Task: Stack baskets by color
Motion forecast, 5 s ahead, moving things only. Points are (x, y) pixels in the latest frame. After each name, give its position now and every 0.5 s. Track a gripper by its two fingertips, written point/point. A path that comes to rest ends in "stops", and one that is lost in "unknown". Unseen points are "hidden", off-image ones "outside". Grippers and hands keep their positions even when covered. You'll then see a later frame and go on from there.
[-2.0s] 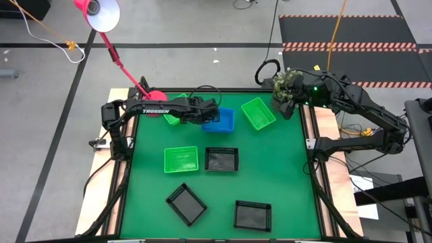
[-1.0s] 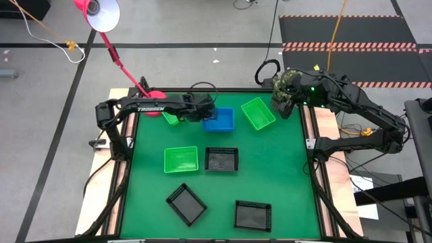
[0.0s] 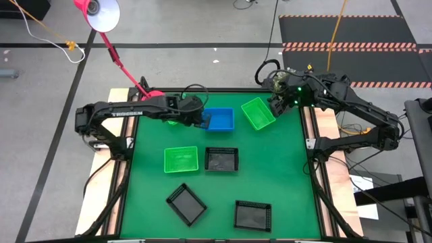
robot's left gripper: (198, 120)/(202, 121) (191, 128)/(195, 130) (182, 136)/(186, 139) (182, 136)/(186, 139) (184, 137)/(188, 140) (188, 135)/(192, 138) (188, 136)/(192, 139) (188, 135)/(191, 138) (188, 136)/(191, 139) (188, 138)/(191, 142) (203, 133)/(208, 139)
robot's right gripper: (267, 99)/(274, 93) (267, 106)/(274, 102) (262, 116)/(269, 112) (263, 118)/(270, 114) (260, 122)/(267, 118) (251, 127)/(259, 122) (251, 122)/(258, 118) (250, 125)/(256, 120) (252, 124)/(254, 123) (257, 122)/(257, 121) (253, 131)/(253, 131)

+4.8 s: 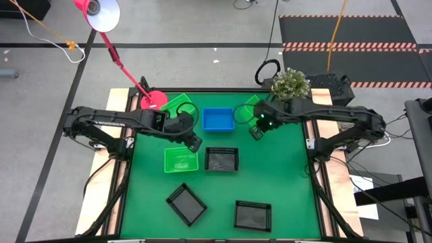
green plastic basket: (260, 111) (250, 115) (246, 112) (239, 114) (238, 115) (234, 120) (215, 127) (191, 137) (182, 145) (182, 150) (182, 155)
robot's left gripper: (194, 136)/(198, 139) (209, 117)/(218, 124) (219, 111)/(227, 112) (220, 111)/(228, 110) (224, 112)/(224, 112) (224, 115)/(224, 115) (204, 121)/(204, 121) (173, 133)/(174, 133) (167, 148)/(167, 148) (167, 154)/(168, 154) (169, 155)/(169, 155)
robot's right gripper: (256, 125)/(256, 125) (255, 131)/(255, 131) (252, 126)/(252, 125) (246, 126)/(246, 125) (243, 127)/(243, 124) (235, 137)/(237, 125) (253, 119)/(256, 106) (260, 110)/(265, 98) stops

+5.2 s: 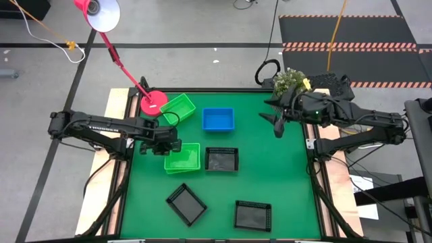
robot's left gripper: (169, 154)/(169, 154) (167, 154)/(168, 154) (170, 155)/(171, 155) (170, 153)/(174, 153) (171, 153)/(177, 152) (162, 139)/(169, 140) (160, 118)/(166, 117) (165, 114)/(172, 113) (176, 144)/(180, 148) (177, 156)/(179, 162) (175, 157)/(176, 164)
robot's right gripper: (260, 113)/(264, 101) (258, 113)/(263, 102) (258, 113)/(263, 102) (258, 113)/(263, 102) (259, 113)/(264, 102) (258, 105)/(264, 97) (256, 107)/(262, 101) (248, 121)/(254, 117) (237, 144)/(240, 141) stops

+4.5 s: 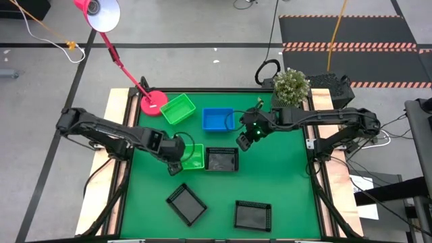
green plastic basket: (178, 109) (178, 109) (178, 109) (178, 109) (178, 109) (178, 109) (178, 109) (178, 111) (176, 111) (170, 107) (164, 112)
robot's left gripper: (177, 156)/(179, 162) (175, 157)/(176, 164) (171, 157)/(171, 165) (170, 156)/(170, 163) (168, 133)/(171, 139) (155, 109)/(162, 108) (157, 115)/(167, 112) (160, 118)/(165, 116) (163, 116)/(164, 116) (156, 105)/(156, 105) (143, 113)/(143, 113)
robot's right gripper: (236, 142)/(239, 139) (236, 143)/(239, 141) (236, 146)/(239, 143) (236, 146)/(239, 143) (236, 145)/(239, 142) (242, 132)/(245, 130) (253, 121)/(255, 118) (261, 116)/(263, 113) (265, 117)/(267, 114) stops

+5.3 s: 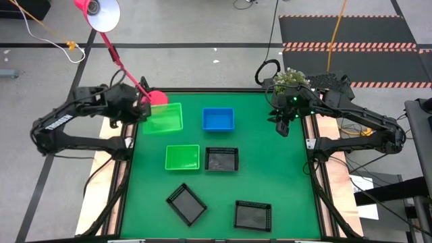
green plastic basket: (163, 118) (181, 138) (188, 150) (186, 155) (185, 155) (183, 155) stops
robot's left gripper: (146, 120)/(147, 120) (169, 136)/(169, 136) (175, 149)/(175, 149) (172, 153)/(172, 153) (171, 153)/(172, 153) (169, 154)/(169, 154) (166, 154)/(166, 154) (165, 154)/(167, 154) (163, 157)/(167, 157) (159, 154)/(167, 155) (160, 152)/(167, 153)
robot's right gripper: (267, 119)/(268, 114) (268, 120)/(270, 115) (269, 120)/(271, 115) (270, 119)/(271, 114) (269, 118)/(270, 113) (269, 118)/(270, 113) (269, 118)/(270, 113) (269, 118)/(270, 113) (269, 118)/(271, 114) (273, 130)/(276, 128) (274, 161)/(277, 160)

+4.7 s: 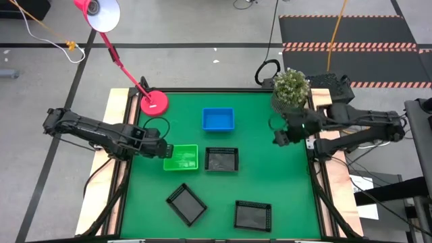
black plastic basket: (252, 216) (252, 216) (252, 216) (252, 216) (255, 220) (253, 210) (241, 180) (230, 149) (226, 148) (224, 154) (224, 156)
robot's right gripper: (272, 142)/(276, 141) (273, 174)/(277, 173) (275, 204)/(279, 203) (269, 213)/(277, 209) (267, 215)/(272, 214) (268, 208)/(269, 208) (253, 166)/(254, 166) (240, 144)/(240, 144) (238, 149)/(238, 149) (236, 155)/(236, 155) (235, 154)/(236, 154)

